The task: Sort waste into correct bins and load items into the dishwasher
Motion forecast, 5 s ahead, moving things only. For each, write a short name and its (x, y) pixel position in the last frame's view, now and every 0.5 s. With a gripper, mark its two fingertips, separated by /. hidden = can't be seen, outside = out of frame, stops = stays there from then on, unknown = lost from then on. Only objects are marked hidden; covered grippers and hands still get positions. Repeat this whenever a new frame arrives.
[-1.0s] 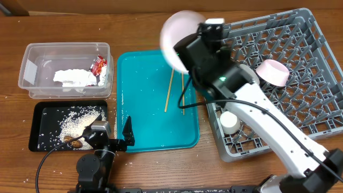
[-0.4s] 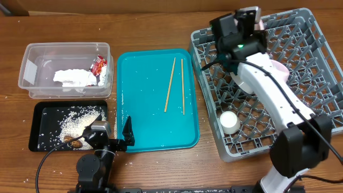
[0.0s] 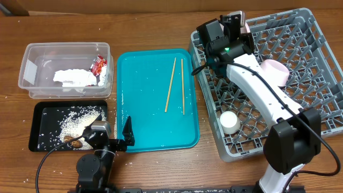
pink plate: (234, 41) (227, 46) stops
wooden chopstick: (170, 85) (170, 85) (170, 85) (170, 87) (180, 85) (201, 77) (214, 72) hidden hidden hidden hidden
wooden chopstick: (183, 87) (183, 87) (183, 87) (183, 87) (183, 87) (183, 87) (183, 87) (183, 87) (187, 89) (189, 91) (190, 92)
robot's right gripper: (250, 44)/(250, 44) (225, 49)/(234, 46) (166, 76)/(176, 74) (166, 95)/(170, 96) (174, 85)/(174, 85) (212, 61)/(212, 61) (207, 83)/(215, 79) (181, 81)/(190, 78) (177, 97)/(186, 96) (182, 102)/(188, 100) (183, 94)/(190, 92)

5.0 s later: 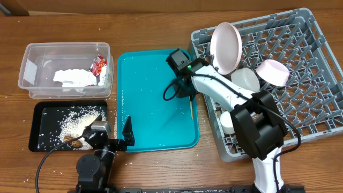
wooden chopstick: (190, 92) (186, 82) (186, 58) (214, 81) hidden hidden hidden hidden hidden hidden hidden
robot's right gripper: (184, 95)/(191, 93) (185, 103)/(185, 103) (193, 67)/(193, 67) (209, 80)/(216, 77) (183, 78)/(205, 66) (202, 94)/(231, 77) (270, 69)/(313, 60) (251, 105)/(285, 98) (245, 110)/(275, 106) stops

